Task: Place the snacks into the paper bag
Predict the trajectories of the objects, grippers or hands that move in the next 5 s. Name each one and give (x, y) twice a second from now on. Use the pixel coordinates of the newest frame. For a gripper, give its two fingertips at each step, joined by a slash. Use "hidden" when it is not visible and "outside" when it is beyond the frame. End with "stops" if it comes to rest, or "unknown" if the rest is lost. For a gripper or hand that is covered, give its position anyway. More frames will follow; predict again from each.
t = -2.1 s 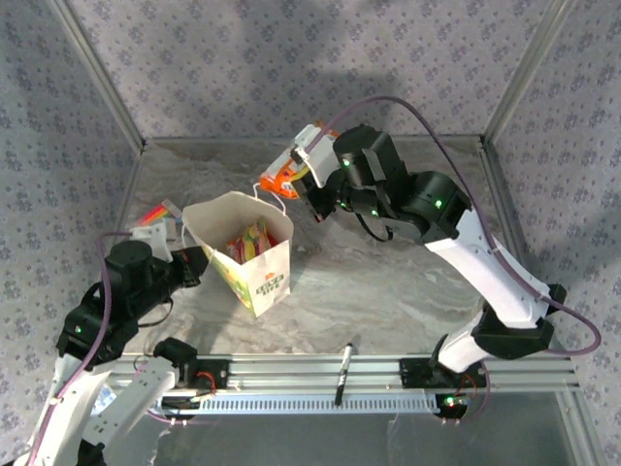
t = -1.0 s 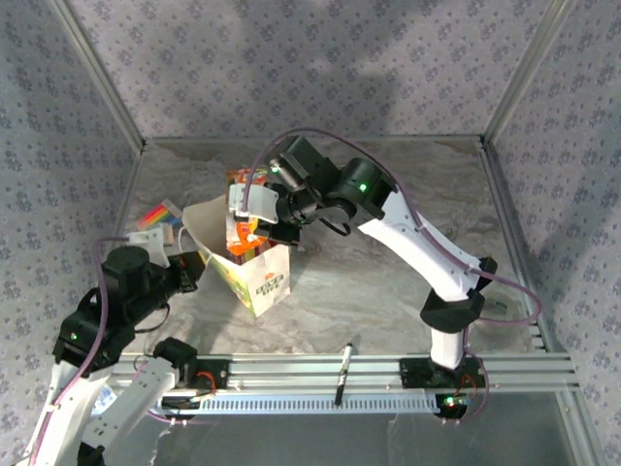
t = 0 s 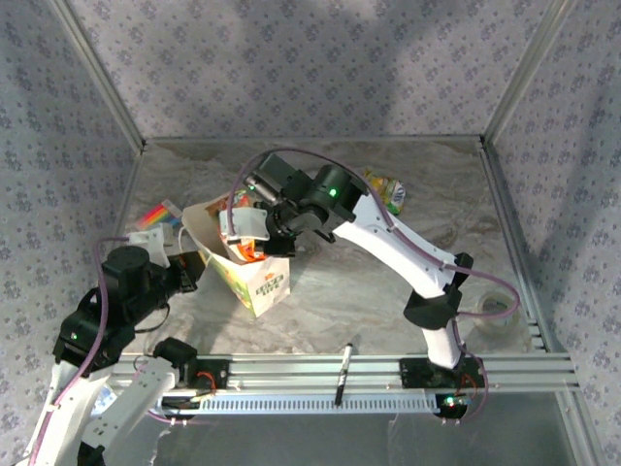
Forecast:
orange and white snack packet: (240, 229) (238, 243) stops
robot's left gripper: (203, 254)/(203, 254) (203, 254)/(203, 254) (204, 254)/(204, 254) (208, 249)/(209, 249) (209, 244)/(209, 244) stops
robot's right gripper: (256, 245)/(256, 244) (252, 249)/(251, 230) (289, 209)/(298, 188) (380, 178)/(399, 174) (402, 192)/(420, 199) (397, 199)/(415, 209) (392, 203)/(408, 215) (390, 208)/(403, 219) (390, 206)/(400, 215) (391, 208)/(394, 211) (386, 207)/(386, 208)

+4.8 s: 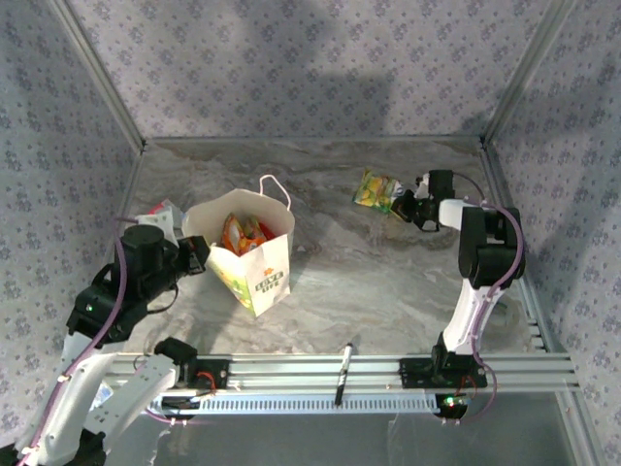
green and yellow snack packet: (379, 192) (375, 193) (372, 199) (367, 185) (360, 171) (343, 168) (295, 181) (252, 196) (242, 194) (233, 196) (228, 207)
robot's right gripper: (391, 209)/(391, 209) (383, 198)/(383, 199) (376, 194)/(376, 194) (371, 179)/(371, 179) (365, 165)/(365, 165) (352, 162)/(352, 161) (312, 164)/(313, 164) (259, 185)/(260, 184) (235, 190)/(236, 189) (237, 183)/(237, 182) (226, 193)/(226, 192)

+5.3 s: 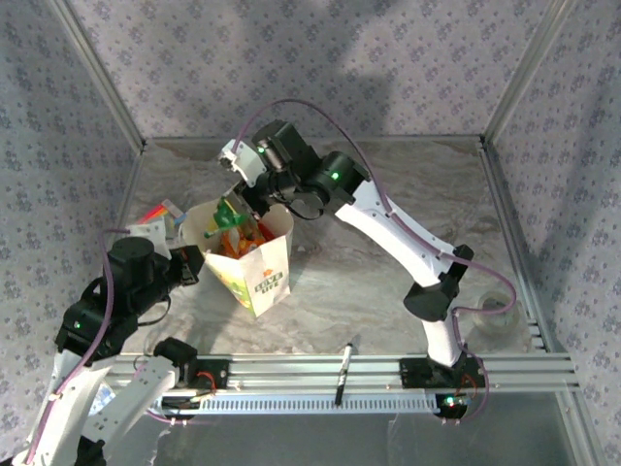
orange and white snack packet: (241, 247) (241, 247) (241, 247) (241, 247) (241, 247) (241, 247) (240, 249) (239, 251) (239, 251) (239, 251) (271, 232)
green and yellow snack packet: (227, 216) (246, 223) (249, 222) (251, 222) (251, 219) (251, 220) (247, 224) (244, 228) (245, 232) (245, 236) (267, 226)
white printed paper bag: (243, 250) (243, 250) (243, 250) (243, 250) (243, 250) (243, 250) (243, 250) (243, 250) (243, 250) (243, 250) (268, 233)
red multicoloured snack packet: (258, 242) (258, 242) hidden hidden hidden hidden hidden (258, 242) (258, 242) (258, 242) (287, 226)
robot's left gripper: (201, 249)/(201, 249) (201, 249)/(201, 249) (202, 246)/(203, 246) (202, 245)/(202, 245) (201, 245)/(201, 245) (201, 246)/(201, 246) (201, 246)/(201, 246) (201, 247)/(201, 247) (201, 246)/(201, 246) (204, 245)/(204, 245) (210, 237)/(210, 237)
robot's right gripper: (228, 202)/(230, 200) (230, 208)/(238, 198) (253, 199)/(265, 187) (244, 207)/(256, 196) (249, 210)/(250, 210) (254, 207)/(254, 206) (234, 229)/(235, 227) (231, 228)/(241, 218) (266, 199)/(284, 184) (271, 189)/(289, 177) (267, 185)/(268, 185)

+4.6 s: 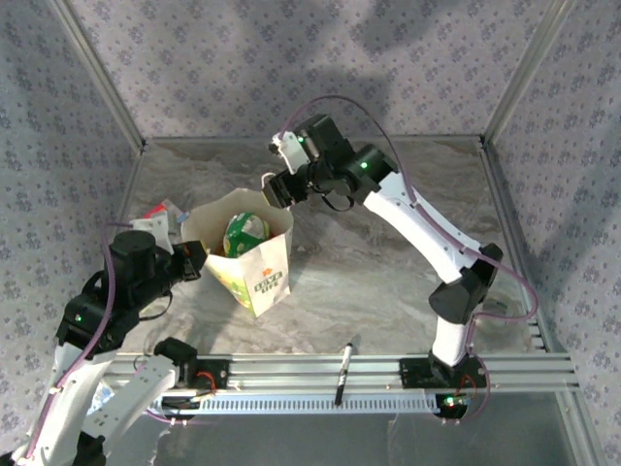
orange and white snack packet: (239, 251) (280, 227) (312, 208) hidden hidden (325, 214) (321, 215) hidden hidden (323, 222) (323, 222)
green and yellow snack packet: (245, 237) (272, 223) (294, 213) (297, 213) (304, 210) (309, 207) stops
white printed paper bag: (243, 250) (274, 229) (298, 213) (299, 219) (310, 216) (316, 214) (315, 213) (319, 212) stops
red multicoloured snack packet: (258, 242) (295, 222) (324, 206) hidden hidden (338, 211) hidden hidden hidden (330, 228) (330, 228)
robot's left gripper: (204, 245)/(204, 245) (213, 230)/(213, 230) (250, 178)/(250, 178) (266, 176)/(266, 176) (271, 172)/(272, 172) (282, 171)/(282, 171) (287, 154)/(287, 154) (309, 144)/(310, 144) (317, 138)/(318, 139) (308, 141)/(315, 144) (286, 143)/(302, 150)
robot's right gripper: (267, 194)/(285, 182) (271, 180)/(272, 180) (327, 175)/(328, 175) (368, 180)/(368, 180) (360, 161)/(360, 161) (356, 191)/(356, 191) (345, 188)/(346, 188) (324, 205)/(324, 205) (309, 206)/(310, 206) (321, 192)/(338, 195) (350, 181)/(375, 184)

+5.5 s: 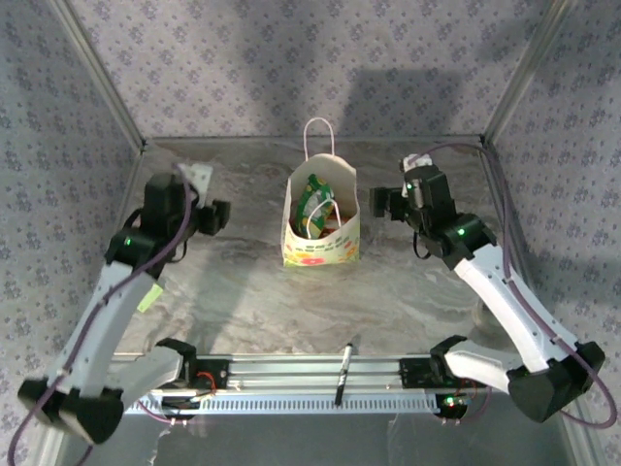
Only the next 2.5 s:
robot's left gripper: (201, 198)/(225, 204) (175, 239)/(201, 238) (176, 225)/(201, 223) (178, 222)/(203, 220) (172, 227)/(205, 223) (172, 227)/(205, 223)
robot's right gripper: (379, 192)/(419, 190) (423, 215)/(458, 226) (432, 214)/(465, 225) (423, 221)/(455, 227) (411, 224)/(443, 224) (412, 223)/(444, 224)

